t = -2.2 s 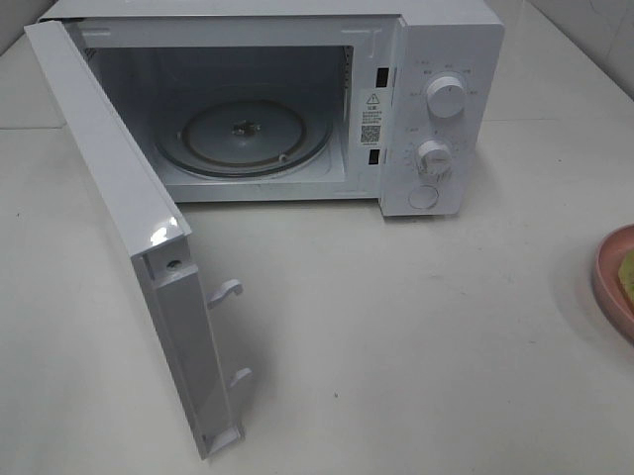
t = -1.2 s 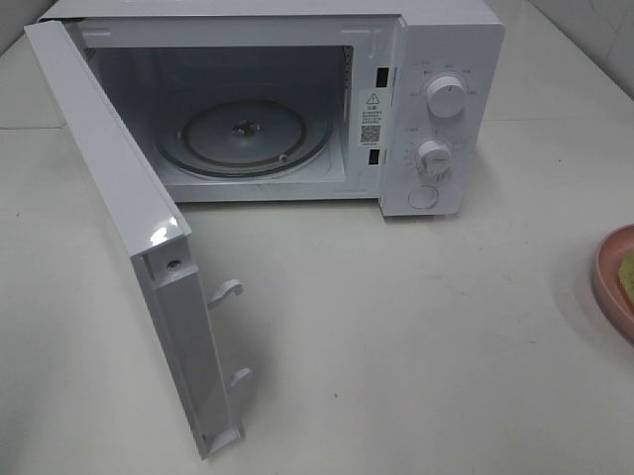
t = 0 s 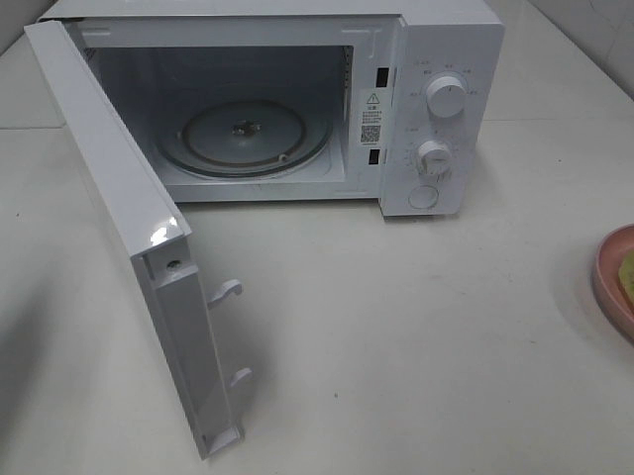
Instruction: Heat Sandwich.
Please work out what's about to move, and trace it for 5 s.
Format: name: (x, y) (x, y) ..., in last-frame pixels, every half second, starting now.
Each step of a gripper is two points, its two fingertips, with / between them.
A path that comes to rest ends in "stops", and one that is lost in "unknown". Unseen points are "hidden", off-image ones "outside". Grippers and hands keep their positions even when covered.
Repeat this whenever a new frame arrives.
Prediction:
white microwave door: (124, 218) (147, 207) (170, 196) (198, 175) (225, 141) (228, 128) (228, 127) stops
black robot gripper: outside outside outside (158, 204)/(150, 152) (232, 184)/(211, 140) (306, 153)/(279, 116) (337, 148)/(308, 113) (367, 143)/(336, 110) (384, 139)/(352, 106) (380, 135)/(349, 103) (370, 133)/(336, 104)

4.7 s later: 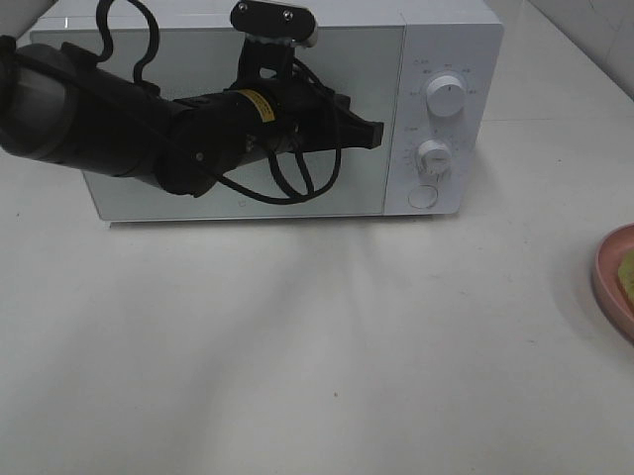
black robot gripper: (380, 135)/(349, 103) (363, 132)/(328, 105) (364, 161)/(330, 130) (343, 198)/(327, 162) (258, 295)/(254, 245) (153, 278)/(143, 217) (47, 230)/(27, 158) outside outside outside outside

